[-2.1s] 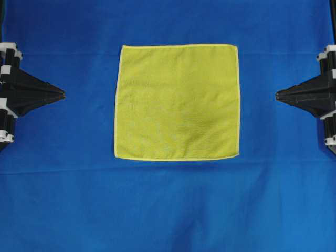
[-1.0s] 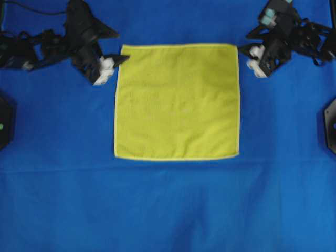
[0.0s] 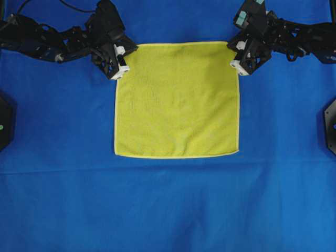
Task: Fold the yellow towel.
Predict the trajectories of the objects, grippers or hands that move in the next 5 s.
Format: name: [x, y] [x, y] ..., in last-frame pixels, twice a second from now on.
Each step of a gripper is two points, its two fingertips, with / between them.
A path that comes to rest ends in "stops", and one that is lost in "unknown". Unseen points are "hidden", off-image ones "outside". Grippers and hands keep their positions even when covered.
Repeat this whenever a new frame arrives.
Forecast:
yellow towel: [177, 100] [176, 93] [175, 102] [174, 115] [175, 121] [175, 122] [176, 123] [176, 124] [176, 124] [176, 123] [175, 117]
robot's left gripper: [135, 42]/[137, 45] [135, 30]/[137, 34] [133, 40]/[134, 44] [127, 96]/[127, 100] [123, 136]/[123, 141] [126, 137]/[125, 146] [123, 134]/[122, 154] [122, 98]/[123, 117] [123, 89]/[126, 107] [122, 87]/[125, 103] [121, 93]/[122, 98]
robot's right gripper: [228, 47]/[233, 40] [230, 40]/[235, 32] [232, 44]/[238, 35] [235, 90]/[239, 81] [232, 126]/[235, 117] [231, 135]/[233, 125] [224, 152]/[230, 124] [226, 114]/[235, 86] [226, 109]/[237, 84] [229, 105]/[237, 88] [231, 100]/[235, 92]

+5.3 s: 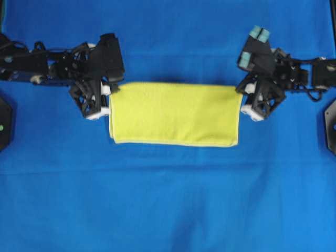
yellow towel: [175, 114] [183, 100] [197, 102] [211, 104] [218, 107] [250, 110] [218, 114] [199, 116] [196, 117] [189, 119] [185, 120]
robot's left gripper: [120, 86]/[121, 91] [121, 98]/[122, 103] [151, 144]/[150, 150] [211, 175]/[209, 181] [227, 179]/[225, 185] [260, 188]/[259, 194] [204, 184]/[202, 189] [182, 184]/[181, 190] [185, 174]/[178, 203] [166, 166]/[158, 200] [126, 137]/[115, 175]
robot's right gripper: [235, 92]/[239, 84] [246, 83]/[250, 73] [242, 50]/[248, 41] [216, 24]/[222, 15] [218, 25]/[224, 16] [250, 34]/[256, 25] [204, 42]/[209, 33] [184, 47]/[189, 38] [178, 55]/[188, 31] [185, 65]/[196, 37] [219, 97]/[226, 63]

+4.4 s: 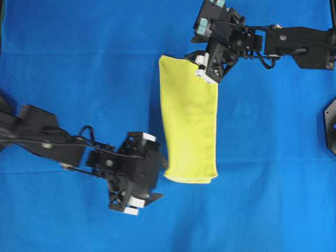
yellow towel: [190, 119] [186, 120] [184, 120] [184, 120] [184, 120] [184, 120] [184, 120] [183, 120] [183, 119] [183, 101] [183, 80]
robot's left gripper: [174, 169]/[166, 202] [135, 148]/[124, 186] [86, 92]/[81, 129] [75, 89]/[71, 125] [77, 87]/[73, 123] [117, 53]/[122, 86] [160, 45]/[169, 71] [164, 45]/[173, 66] [163, 57]/[165, 61] [162, 41]/[164, 46] [162, 15]/[164, 19]
robot's right gripper: [182, 62]/[193, 35] [208, 95]/[215, 61] [252, 105]/[255, 70] [256, 111]/[258, 77] [254, 108]/[257, 74] [228, 70]/[241, 43] [212, 69]/[226, 46] [204, 74]/[216, 52] [209, 68]/[214, 60] [215, 51]/[220, 43] [217, 33]/[223, 25]

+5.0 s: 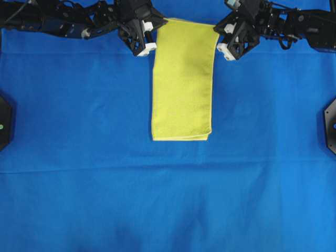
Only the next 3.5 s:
yellow towel: [183, 80] [185, 84] [183, 95] [182, 105] [181, 112] stops
robot's left gripper: [162, 15]/[164, 19] [164, 27]/[166, 33] [155, 79]/[155, 84] [153, 131]/[152, 136] [155, 136]/[155, 142] [157, 130]/[155, 150] [138, 123]/[135, 147] [84, 103]/[80, 130]
robot's right gripper: [217, 33]/[223, 25] [219, 36]/[225, 27] [213, 83]/[218, 73] [210, 125]/[214, 115] [210, 130]/[213, 120] [203, 144]/[212, 118] [210, 137]/[217, 106] [251, 114]/[257, 78]

